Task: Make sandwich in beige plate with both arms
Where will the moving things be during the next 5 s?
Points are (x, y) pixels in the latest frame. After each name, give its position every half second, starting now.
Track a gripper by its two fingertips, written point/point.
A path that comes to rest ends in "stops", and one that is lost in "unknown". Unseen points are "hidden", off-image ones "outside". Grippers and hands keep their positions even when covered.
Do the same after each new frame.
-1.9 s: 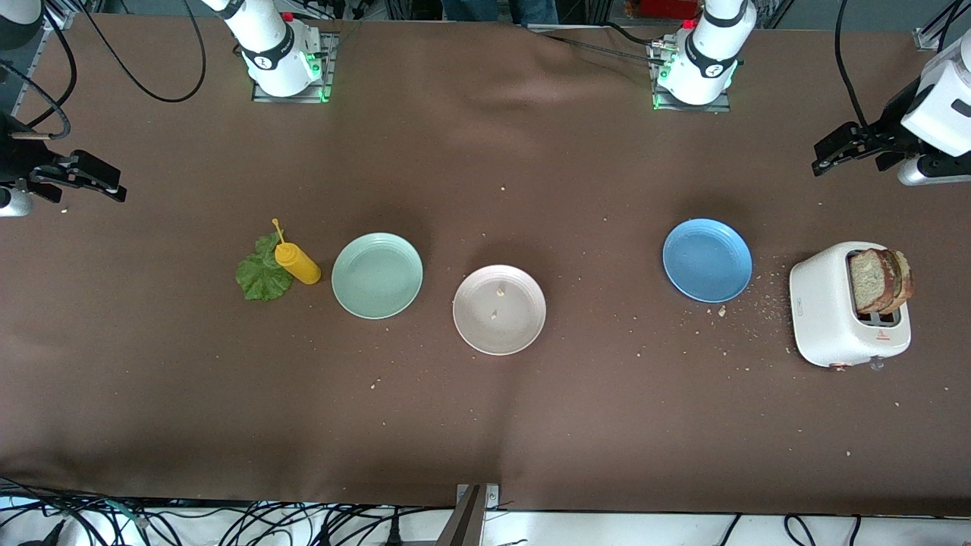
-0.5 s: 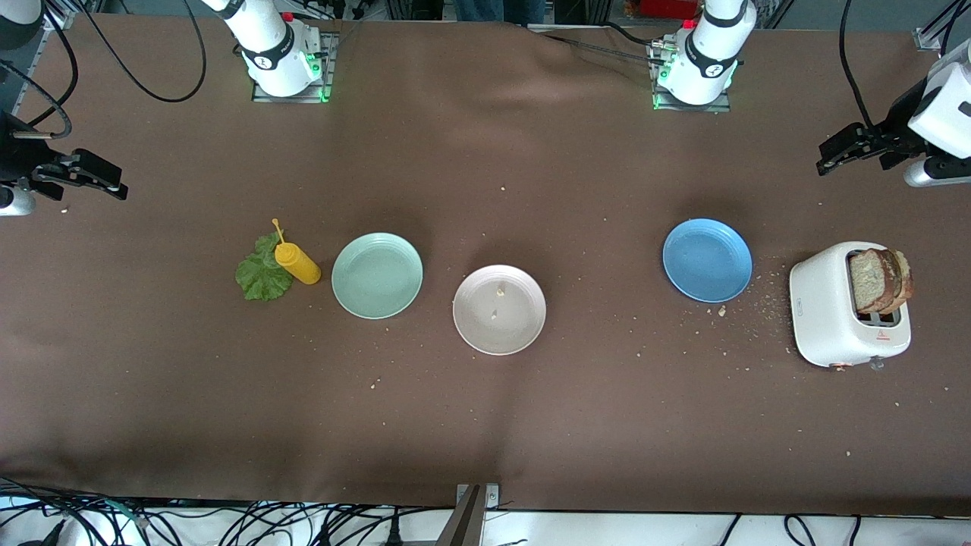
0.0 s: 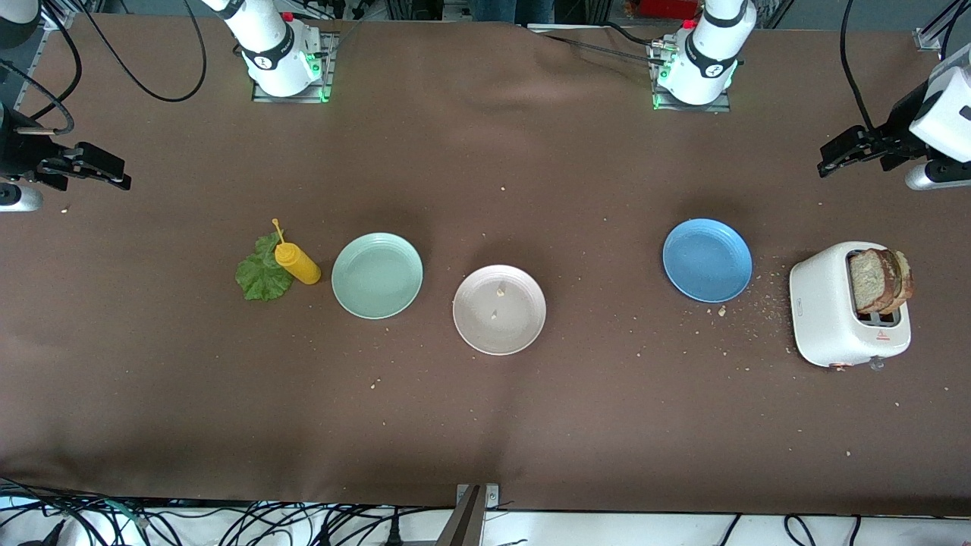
robot's left gripper: (821, 171)/(880, 165) (824, 174)/(882, 167) (826, 183)/(883, 176) (871, 206)/(927, 200) (866, 241)/(921, 236) (863, 216)/(924, 212) (848, 206)/(912, 206) (854, 206)/(918, 205) (852, 208)/(915, 207) (849, 212)/(911, 211) (860, 235)/(919, 234)

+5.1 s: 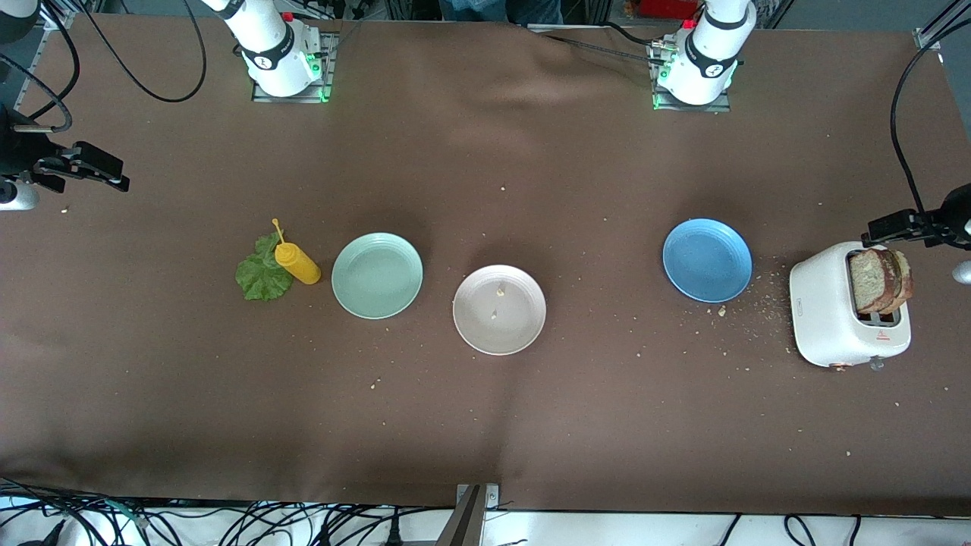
bread slice: (871, 281) (871, 281) (871, 281) (870, 282) (871, 280) (800, 264) (588, 277) (516, 289) (483, 293) (491, 299) (503, 305)
robot's left gripper: (864, 241)/(922, 240) (857, 279)/(907, 278) (851, 290)/(899, 288) (851, 292)/(878, 291) (885, 291)/(892, 291) (825, 265)/(829, 265) (588, 283)/(592, 283) (513, 295)/(516, 295) (488, 299)/(491, 299) (484, 304)/(491, 302) (525, 336)/(555, 325)
robot's right gripper: (64, 187)/(124, 186) (72, 190)/(131, 189) (79, 198)/(136, 195) (97, 228)/(144, 211) (132, 257)/(159, 226) (170, 278)/(184, 240) (214, 289)/(219, 249) (241, 290)/(241, 250) (270, 289)/(267, 249) (286, 283)/(281, 244) (299, 281)/(294, 244)

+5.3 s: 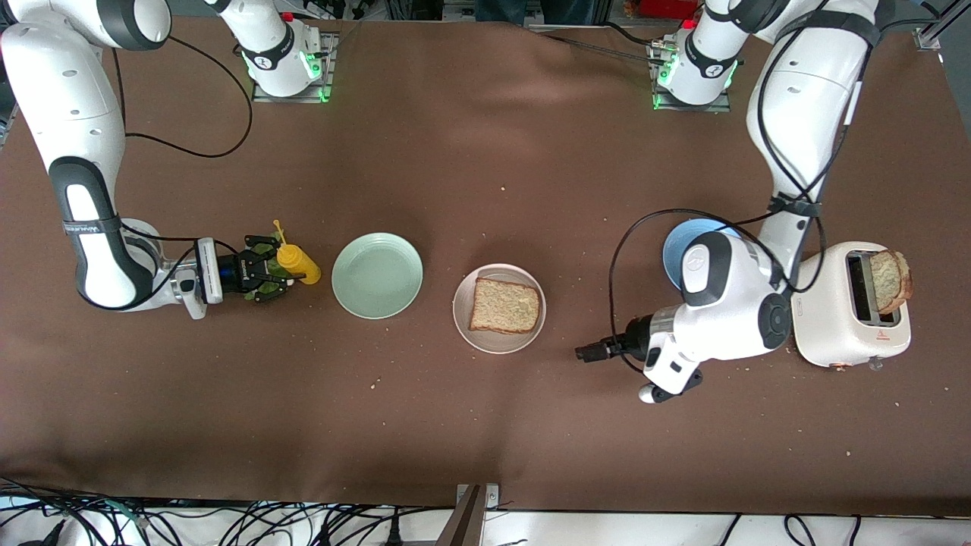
yellow mustard bottle: (297, 262) (292, 269) (320, 286) (351, 302) (369, 275) (429, 256) (424, 263) (411, 261) (375, 268) (331, 281) (292, 276)
robot's left gripper: (580, 353)/(614, 341) (728, 352)/(765, 339) (784, 334)/(831, 325) (810, 313)/(864, 309) (814, 312)/(868, 308) (813, 307)/(867, 304) stops
robot's right gripper: (305, 274)/(301, 249) (300, 272)/(299, 266) (310, 290)/(310, 289) (345, 302)/(346, 301) (393, 288)/(394, 286) (436, 265)/(436, 264) (428, 274)/(428, 273) (414, 272)/(415, 271) (373, 268)/(373, 267) (320, 277)/(321, 276) (284, 281)/(284, 280)

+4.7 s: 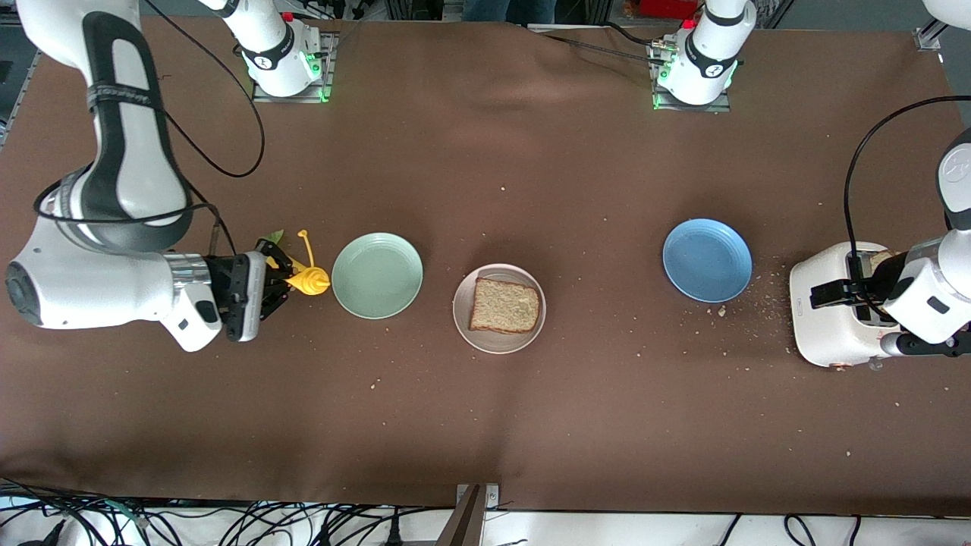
yellow mustard bottle: (305, 278) (282, 274) (294, 270) stops
green lettuce leaf: (264, 270) (264, 270) (264, 270) (264, 270) (264, 270) (264, 270) (264, 270) (264, 270) (266, 273) (269, 277) (248, 282)
robot's right gripper: (306, 279)/(306, 277) (289, 276)/(289, 275) (300, 271)/(300, 269) (307, 273)/(307, 270) (298, 289)/(290, 257) (242, 301)/(236, 257) (212, 312)/(222, 271) (234, 303)/(251, 270) (245, 291)/(257, 273) (247, 285)/(250, 280) (226, 291)/(228, 288)

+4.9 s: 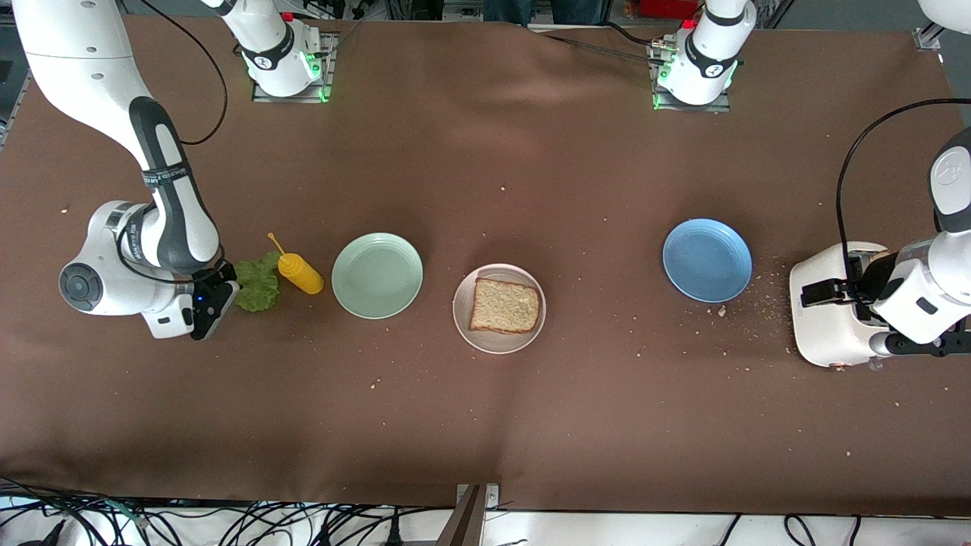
bread slice: (891, 281) (891, 281) (891, 281) (891, 281) (891, 281) (892, 282) (895, 284) (895, 273) (778, 274) (617, 281) (518, 289)
green lettuce leaf: (255, 282) (220, 283) (211, 257) (288, 247) (394, 277) (466, 298) (498, 307) stops
robot's left gripper: (804, 300)/(859, 299) (804, 300)/(859, 299) (813, 301)/(868, 298) (870, 295)/(922, 293) (875, 294)/(926, 296) (875, 286)/(910, 287) (893, 287)/(900, 288) (927, 268)/(933, 268) (790, 277)/(794, 278) (613, 279)/(616, 280) (513, 293)/(516, 293)
robot's right gripper: (232, 290)/(234, 287) (193, 293)/(195, 290) (177, 265)/(180, 261) (251, 243)/(255, 241) (368, 261)/(372, 261) (465, 287)/(469, 288) (483, 290)/(486, 291) (466, 279)/(489, 287) (391, 270)/(433, 282) (284, 272)/(334, 275) (181, 259)/(234, 259)

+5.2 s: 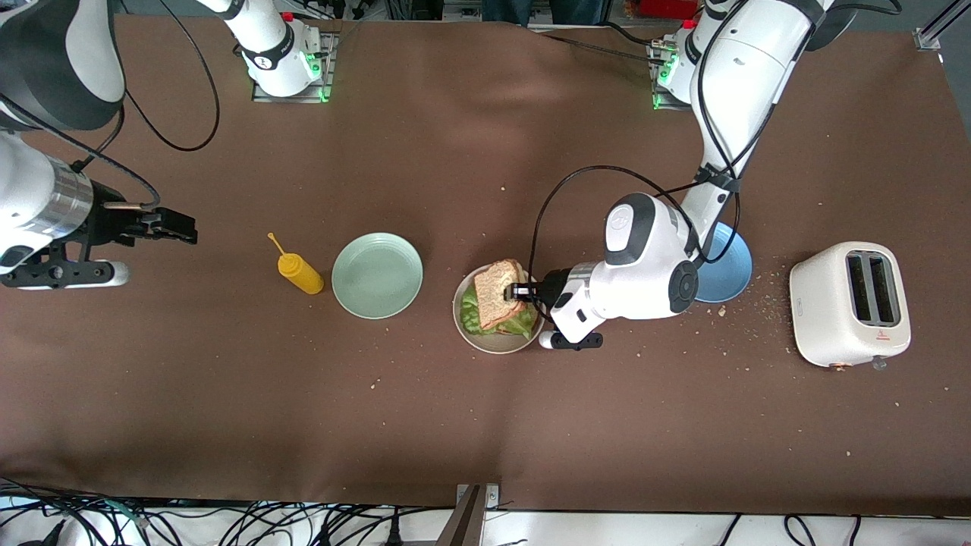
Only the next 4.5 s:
bread slice: (501, 293) (490, 293) (478, 294) (480, 300) (487, 303) stops
robot's left gripper: (503, 294)/(507, 294) (494, 293)/(497, 293) (479, 292)/(482, 292) (483, 298)/(487, 298) (493, 311)/(519, 309) (575, 348)/(608, 341) (714, 328)/(756, 320) (808, 275)/(862, 270) (861, 171)/(926, 168) (857, 145)/(923, 145)
robot's right gripper: (135, 241)/(193, 239) (63, 205)/(120, 209) (72, 185)/(132, 187) (76, 186)/(137, 188) stops

